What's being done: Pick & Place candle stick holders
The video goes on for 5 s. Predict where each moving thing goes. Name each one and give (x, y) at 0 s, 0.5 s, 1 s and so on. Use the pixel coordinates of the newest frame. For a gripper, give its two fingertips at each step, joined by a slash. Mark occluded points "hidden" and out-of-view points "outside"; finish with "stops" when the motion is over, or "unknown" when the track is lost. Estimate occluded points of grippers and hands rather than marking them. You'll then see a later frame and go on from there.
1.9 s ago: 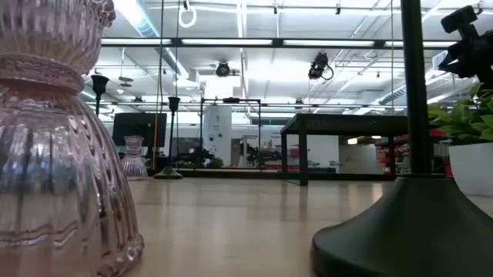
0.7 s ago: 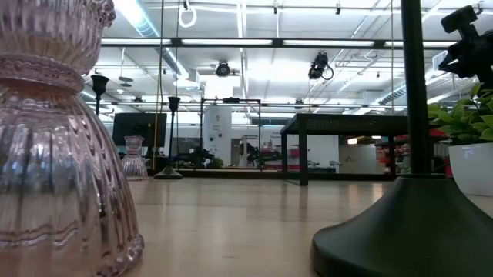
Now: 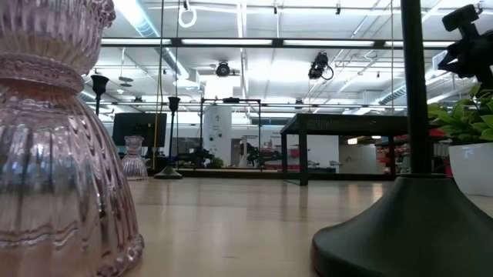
robot's left gripper: outside outside outside (117, 1)/outside (118, 3)/outside (121, 7)/outside (123, 10)/outside (123, 11)/outside (123, 11)/outside (124, 13)/outside (125, 14)/outside
robot's right gripper: (438, 64)/(439, 65) outside outside (365, 2)/(365, 3) (350, 60)/(350, 60) (355, 84)/(354, 84) (360, 107)/(360, 96) (373, 128)/(375, 114) (373, 129)/(375, 117) (366, 128)/(368, 116) (369, 135)/(371, 121)

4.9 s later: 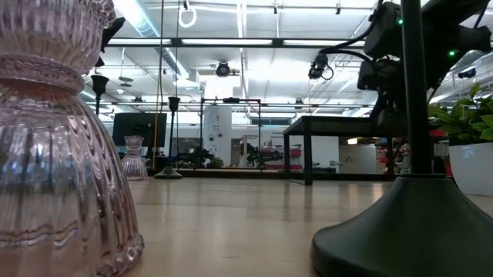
black perforated metal shelf: (363, 138) (362, 139) (355, 131) (331, 106) (301, 79) (284, 71) (273, 72) (262, 77) (260, 79) (254, 85) (254, 85)
robot's left gripper: (124, 14)/outside (125, 15)/outside (126, 16)/outside (127, 20)/outside (128, 21)/outside (128, 22)/outside (128, 22)/outside (128, 22)/outside (127, 24)/outside (126, 12)/outside (125, 8)/outside
robot's right gripper: (368, 134)/(370, 120) (363, 134)/(365, 126) (354, 116)/(355, 113) (328, 80)/(329, 78) (319, 37)/(319, 35) (330, 34)/(330, 32) (338, 42)/(335, 40) (343, 53)/(338, 51) (338, 49)/(333, 49) stops

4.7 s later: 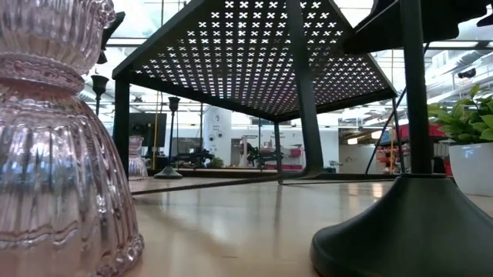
black perforated metal shelf: (254, 85) (253, 85) (254, 92) (254, 95) (254, 95) (254, 95) (252, 95) (246, 98) (239, 100) (232, 102) (226, 104)
robot's left gripper: (125, 8)/outside (125, 9)/outside (125, 9)/outside (126, 11)/outside (128, 15)/outside (129, 17)/outside (130, 20)/outside (130, 21)/outside (133, 32)/outside (132, 74)/(117, 44) (127, 104)/(113, 73)
robot's right gripper: (342, 50)/(333, 52) (341, 45)/(333, 48) (351, 48)/(338, 54) (424, 42)/(397, 67) (425, 102)/(419, 109) (408, 128)/(409, 128) (395, 129)/(395, 129) (373, 126)/(373, 126) (345, 127)/(345, 127) (326, 128)/(326, 128) (324, 125)/(324, 125)

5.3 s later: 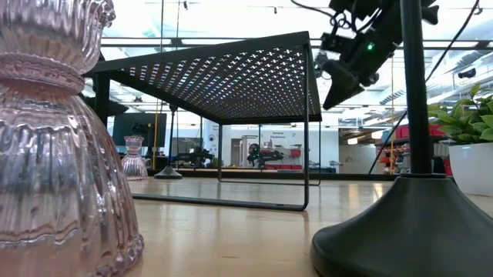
black perforated metal shelf: (222, 105) (224, 105) (240, 104) (276, 103) (296, 102) stops
robot's left gripper: (126, 106)/(110, 74) (126, 116)/(114, 83) (144, 111)/(134, 79) (184, 114)/(181, 83) (187, 92)/(186, 69) (151, 73)/(169, 68) (142, 72)/(163, 72) (129, 95)/(144, 89) (81, 121)/(97, 121) (80, 116)/(97, 118) (92, 104)/(109, 105)
robot's right gripper: (324, 107)/(324, 107) (327, 89)/(327, 89) (327, 90)/(327, 90) (327, 90)/(327, 90) (327, 89)/(327, 89) (326, 89)/(327, 89) (326, 89)/(327, 89) (326, 89)/(327, 89) (326, 89)/(327, 89) (324, 86)/(324, 86) (323, 85)/(323, 85)

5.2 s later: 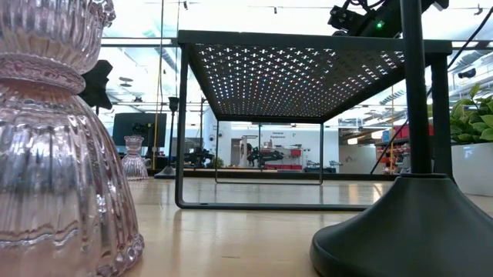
black candlestick holder: (96, 131) (98, 130) (99, 120) (106, 98) (126, 63) (158, 30) (189, 8) (224, 10) (260, 16) (280, 19) (284, 22)
robot's left gripper: (94, 103)/(109, 104) (102, 102)/(103, 102) (101, 103)/(101, 103) (116, 69)/(116, 69) (132, 27)/(132, 27) outside outside outside outside outside outside
robot's right gripper: (323, 85)/(323, 85) (323, 85)/(323, 85) (323, 85)/(323, 85) (323, 85)/(323, 85) (321, 83)/(321, 83) (305, 67)/(305, 68) (287, 18)/(287, 19) outside outside outside outside

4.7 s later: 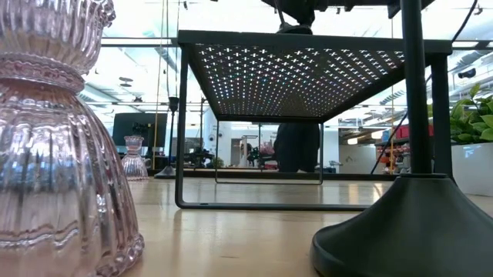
black candlestick holder: (284, 21) (283, 24) (284, 26) (298, 24) (316, 27) (333, 30) (336, 34) (325, 40) (309, 47) (302, 52) (299, 58)
robot's right gripper: outside outside outside outside (284, 1)/(284, 1) (296, 24)/(296, 24) (330, 10)/(330, 10) (313, 19)/(313, 19) (300, 37)/(300, 37) (293, 52)/(293, 52) (290, 57)/(290, 57)

